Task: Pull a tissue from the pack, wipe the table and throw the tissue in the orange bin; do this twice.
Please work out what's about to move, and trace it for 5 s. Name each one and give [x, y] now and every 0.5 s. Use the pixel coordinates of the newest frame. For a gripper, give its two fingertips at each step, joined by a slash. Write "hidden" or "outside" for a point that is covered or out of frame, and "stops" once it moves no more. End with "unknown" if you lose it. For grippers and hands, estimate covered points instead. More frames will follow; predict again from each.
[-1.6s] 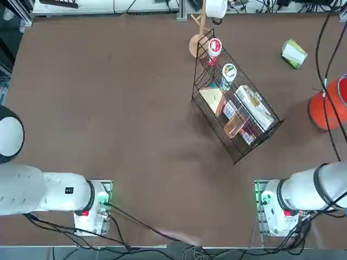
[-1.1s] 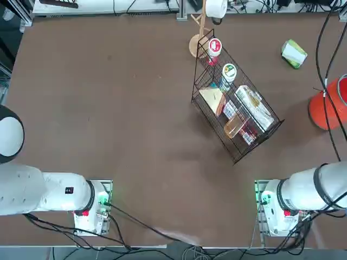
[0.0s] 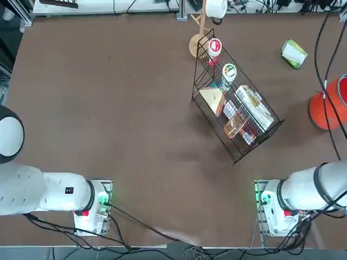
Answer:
right gripper: outside outside outside [299, 42]/[301, 44] [296, 43]/[299, 44] [294, 43]/[297, 45] [291, 44]/[295, 47] [291, 47]/[294, 50] [290, 49]/[294, 52] [289, 51]/[293, 54] [289, 52]/[293, 55]

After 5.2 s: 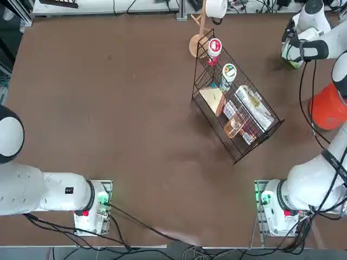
white tissue: [294, 54] [294, 54] [294, 54] [294, 53] [294, 52] [295, 50] [296, 48] [297, 46] [298, 44] stops
right gripper: [289, 53]/[293, 55] [289, 53]/[293, 55] [290, 54]/[292, 55] [291, 53]/[292, 54] [292, 51]/[293, 52] [293, 49]/[295, 50] [296, 47]/[297, 48] [299, 45]/[301, 46] [302, 43]/[303, 44] [302, 41]/[303, 42] [301, 39]/[303, 40]

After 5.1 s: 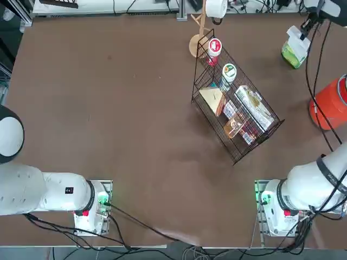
white tissue: [298, 41] [290, 43] [279, 50] [264, 57] [251, 63] [237, 68] [234, 77] [235, 83] [235, 84] stops
right gripper: [301, 39]/[303, 40] [291, 40]/[292, 41] [279, 46]/[281, 47] [265, 54]/[267, 56] [252, 58]/[254, 59] [240, 61]/[241, 62] [240, 71]/[241, 72] [240, 79]/[241, 80] [240, 80]/[242, 82] stops

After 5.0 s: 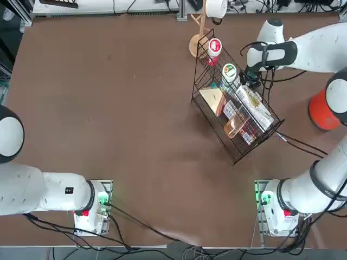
white tissue: [236, 86] [237, 87] [240, 89] [243, 91] [248, 94] [253, 96] [260, 97] [265, 95] [271, 91] [281, 87] [293, 80]
right gripper: [241, 83]/[242, 84] [242, 83]/[244, 84] [243, 84]/[245, 85] [246, 85]/[248, 87] [251, 89]/[253, 90] [256, 93]/[258, 94] [263, 96]/[265, 97] [272, 96]/[273, 96] [278, 89]/[280, 90] [286, 81]/[288, 82] [301, 75]/[303, 76]

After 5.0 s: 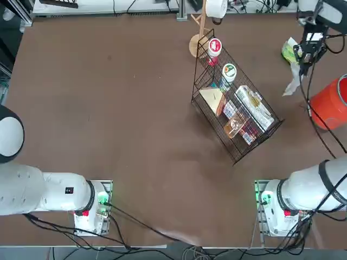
white tissue: [293, 80] [314, 73] [343, 70] hidden hidden hidden hidden hidden hidden hidden hidden
right gripper: [301, 75]/[303, 76] [324, 67]/[325, 67] outside outside outside outside outside outside [333, 33]/[336, 34] [324, 34]/[326, 35] [313, 37]/[315, 38]

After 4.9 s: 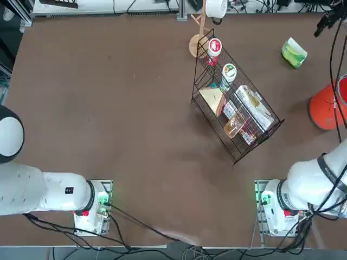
right gripper: [314, 35]/[317, 37] [307, 41]/[309, 43] [301, 46]/[304, 48] [298, 49]/[300, 50] [297, 50]/[299, 52] [295, 52]/[298, 53] [296, 51]/[297, 52] [298, 47]/[300, 48] [301, 42]/[303, 43] [301, 40]/[303, 41] [294, 47]/[296, 48]

